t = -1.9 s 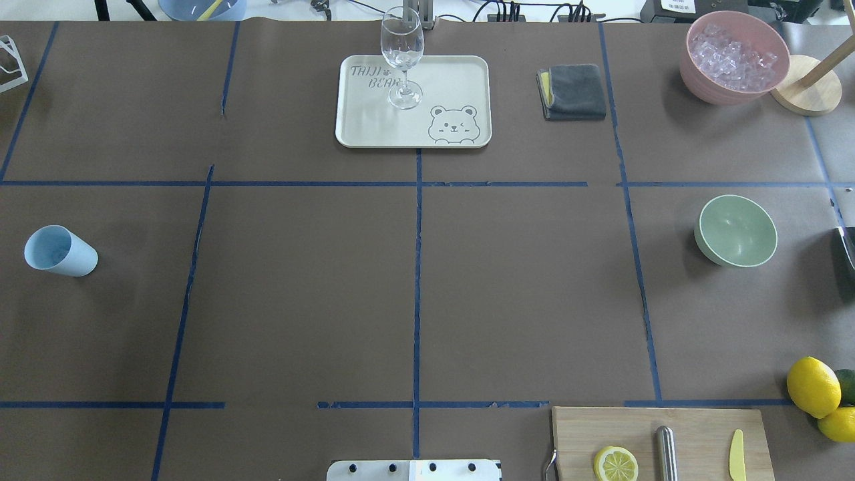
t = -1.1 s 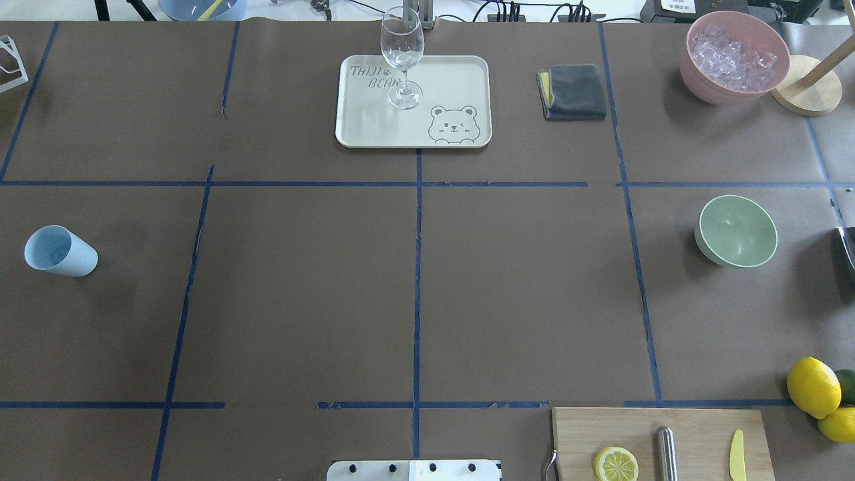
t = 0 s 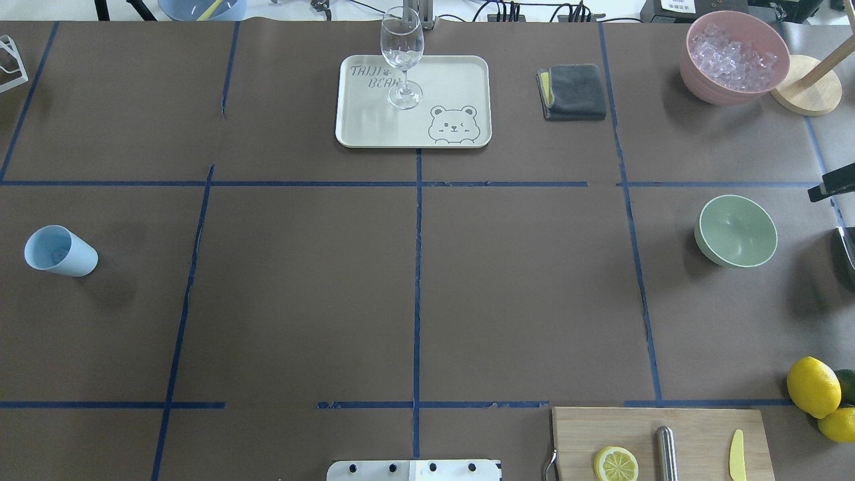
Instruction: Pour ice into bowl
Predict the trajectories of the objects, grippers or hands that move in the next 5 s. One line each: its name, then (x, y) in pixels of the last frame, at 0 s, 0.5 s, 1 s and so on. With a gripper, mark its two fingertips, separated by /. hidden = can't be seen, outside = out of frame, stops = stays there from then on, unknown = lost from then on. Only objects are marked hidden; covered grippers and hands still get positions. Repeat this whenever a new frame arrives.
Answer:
green bowl: (736, 231) (736, 231) (732, 231) (704, 219) (642, 191) (581, 162) (483, 185) (399, 210) (375, 217) (359, 226) (354, 230)
robot's left gripper: outside outside outside outside outside/(29, 169) outside/(13, 237) outside/(29, 263) (18, 286)/(68, 287) (29, 266)/(81, 266) (44, 259)/(95, 259) (61, 256)/(110, 257)
robot's right gripper: (786, 211)/(829, 213) (760, 239)/(800, 240) (740, 239)/(771, 242) (745, 236)/(748, 236) (747, 204)/(749, 205) (641, 166)/(643, 167) (510, 203)/(512, 204) (442, 223)/(444, 224) (411, 232)/(413, 233) (399, 239)/(401, 240) (396, 243)/(398, 244)

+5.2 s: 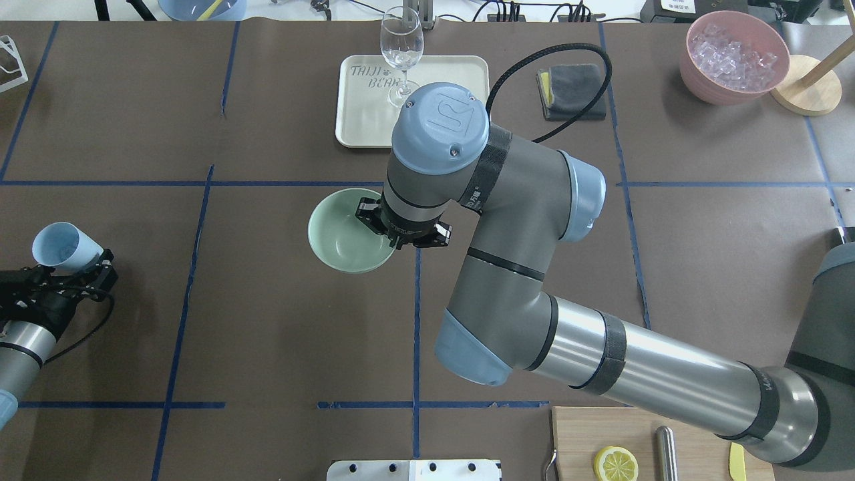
green bowl: (353, 231) (348, 234) (335, 244) (321, 254) (313, 257) (308, 255) stops
light blue cup: (68, 249) (68, 243) (73, 219) (79, 195) (103, 184) (141, 184) (179, 184) (203, 199) (220, 220) (226, 225) (228, 226)
robot's left gripper: (60, 254)/(109, 254) (56, 241)/(101, 241) (80, 212)/(118, 213) (77, 183)/(118, 185) (71, 163)/(113, 166) (97, 147)/(141, 157) (159, 163)/(203, 174) (191, 202)/(234, 216) (201, 198)/(233, 220) (225, 200)/(236, 223) (230, 201)/(235, 224)
robot's right gripper: (395, 242)/(397, 243) (393, 245)/(395, 246) (388, 255)/(391, 255) (357, 265)/(359, 265) (325, 255)/(340, 258) (296, 221)/(348, 236) (366, 208)/(419, 224) (417, 215)/(469, 228) stops

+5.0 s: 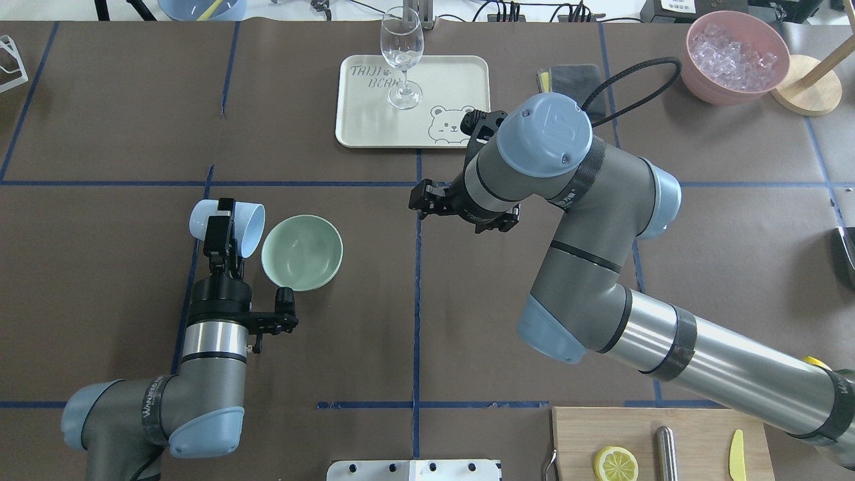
light blue cup: (228, 226) (224, 221) (222, 218) (225, 215) (227, 212) (221, 216) (189, 223) (104, 237) (34, 250) (11, 262) (13, 264)
clear ice cubes: hidden (278, 247) (308, 260) stops
robot's left gripper: (230, 201)/(235, 224) (232, 197)/(226, 218) (234, 195)/(222, 215) (236, 192)/(226, 212) (241, 186)/(234, 212) (231, 188)/(229, 219) (182, 191)/(195, 227) (99, 207)/(133, 241) (16, 229)/(57, 258) outside/(40, 271) (16, 261)/(53, 271)
robot's right gripper: (423, 214)/(474, 227) (423, 214)/(474, 227) (423, 214)/(474, 227) (423, 214)/(474, 227) (421, 215)/(473, 227) (418, 215)/(469, 228) (415, 217)/(466, 230) (412, 222)/(464, 235) (408, 227)/(461, 239) stops

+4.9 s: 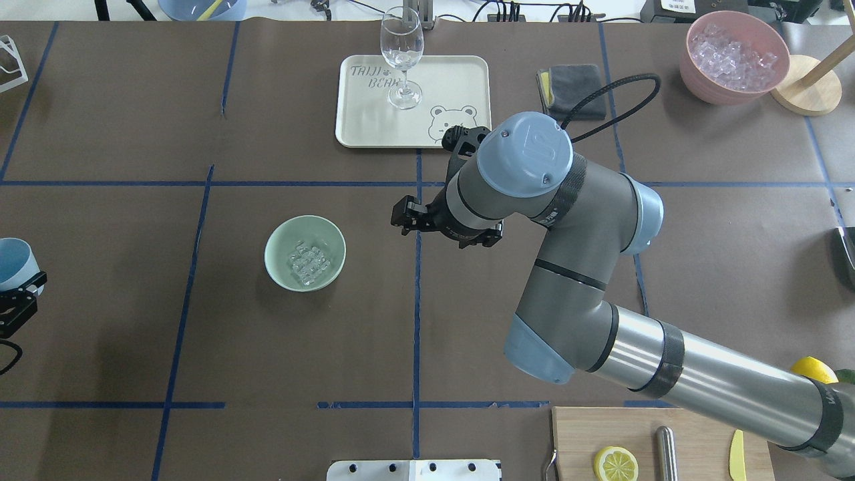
green bowl: (305, 253) (305, 253) (305, 253) (305, 253) (305, 253) (305, 253) (305, 253) (305, 253) (301, 257) (309, 244) (368, 222)
light blue cup: (8, 266) (30, 257) (39, 237) (54, 240) (61, 244) (66, 248) stops
clear ice cubes: (309, 262) (309, 262) (309, 262) (309, 262) (309, 262) (309, 262) (308, 262) (308, 264) (304, 268) (311, 257) (365, 236)
robot's left gripper: (9, 261)/(48, 274) (31, 251)/(65, 254) (31, 231)/(70, 231) (46, 236)/(86, 236) (48, 236)/(91, 239) (44, 238)/(97, 242) (25, 237)/(81, 243) (10, 232)/(67, 240) (2, 215)/(62, 225) outside/(42, 201) outside/(19, 189)
robot's right gripper: (405, 229)/(457, 241) (404, 229)/(456, 241) (402, 229)/(455, 241) (400, 231)/(452, 243) (375, 242)/(428, 252) (340, 243)/(393, 251) (323, 245)/(374, 252) (320, 253)/(367, 259) (337, 263)/(344, 264) (333, 248)/(336, 249) (407, 232)/(409, 233)

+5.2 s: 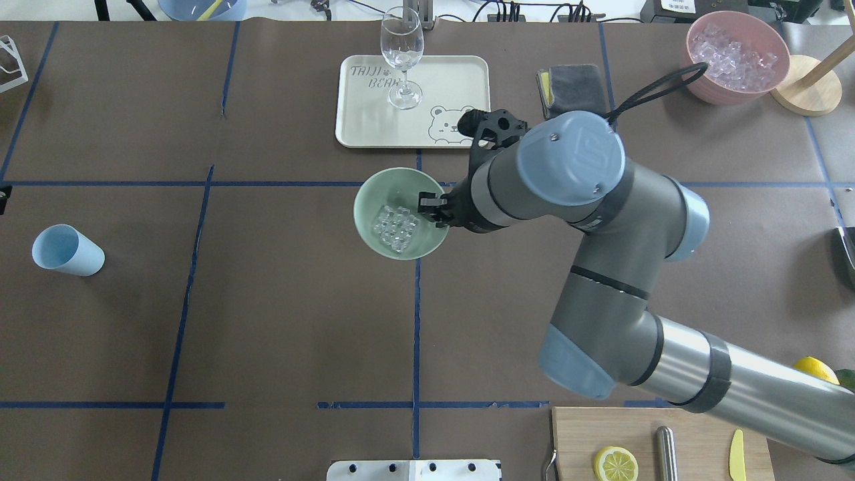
green bowl: (401, 214) (489, 206) (666, 228) (719, 247) (735, 254) stops
clear ice cubes: (395, 228) (480, 223) (649, 240) (701, 259) (717, 263) stops
robot's left gripper: outside/(9, 189) outside outside outside outside outside outside outside outside outside outside
robot's right gripper: (436, 223)/(439, 223) (564, 208)/(566, 209) (689, 228)/(691, 228) (745, 248)/(748, 247) (766, 248)/(789, 247) (817, 233)/outside outside outside outside outside outside

